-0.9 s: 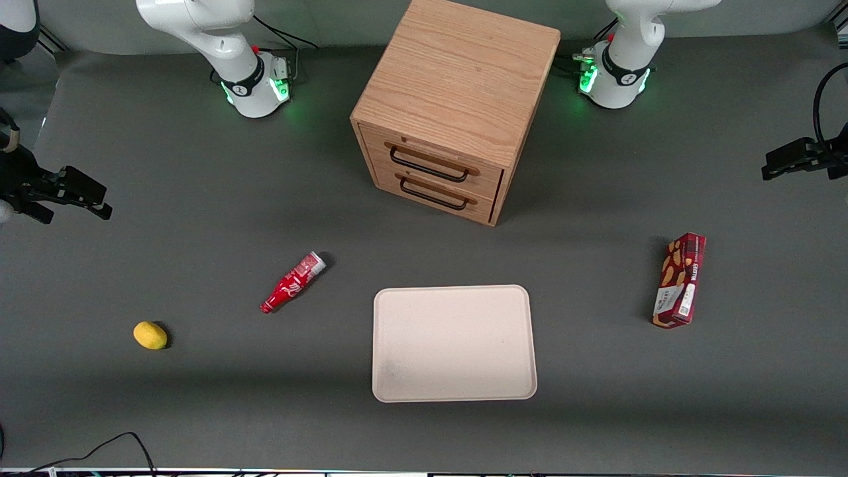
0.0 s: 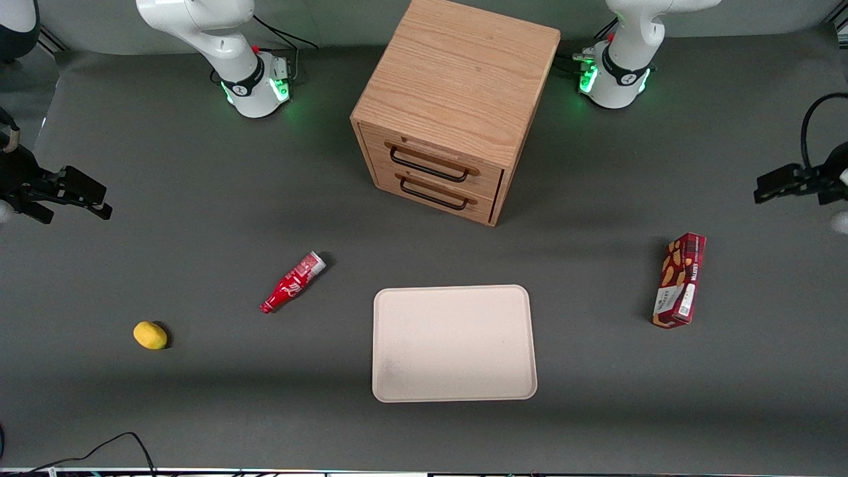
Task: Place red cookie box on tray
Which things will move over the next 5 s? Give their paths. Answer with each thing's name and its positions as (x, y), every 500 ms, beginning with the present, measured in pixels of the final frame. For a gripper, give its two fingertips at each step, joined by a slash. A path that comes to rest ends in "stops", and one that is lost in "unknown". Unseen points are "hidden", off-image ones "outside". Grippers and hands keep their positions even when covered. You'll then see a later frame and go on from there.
red cookie box: (678, 280) (678, 280) (678, 280) (678, 280) (678, 280) (678, 280) (679, 280) (684, 279) (703, 264) (707, 236) (635, 242)
gripper: (757, 199)/(816, 200) (722, 233)/(773, 243) (703, 265)/(746, 275) (683, 280)/(722, 291) (668, 282)/(705, 293) (667, 283)/(704, 293) (671, 286)/(695, 292) (681, 289)/(684, 290) (716, 266)/(720, 267) (749, 230)/(754, 231) (631, 251)/(636, 251)

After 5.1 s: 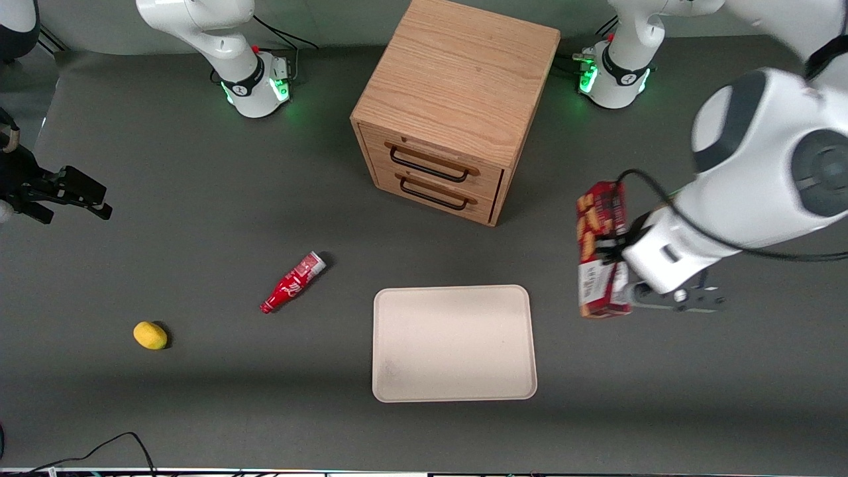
red cookie box: (603, 250) (525, 323) (515, 342) (513, 346) stops
gripper: (599, 263)/(604, 263) (523, 332)/(528, 332) (514, 351)/(518, 351) (511, 355)/(515, 355) (507, 358)/(516, 359) (495, 356)/(532, 359) (508, 335)/(550, 337) (597, 289)/(650, 292) (733, 208)/(791, 206) (791, 172)/outside (770, 174)/(833, 171)

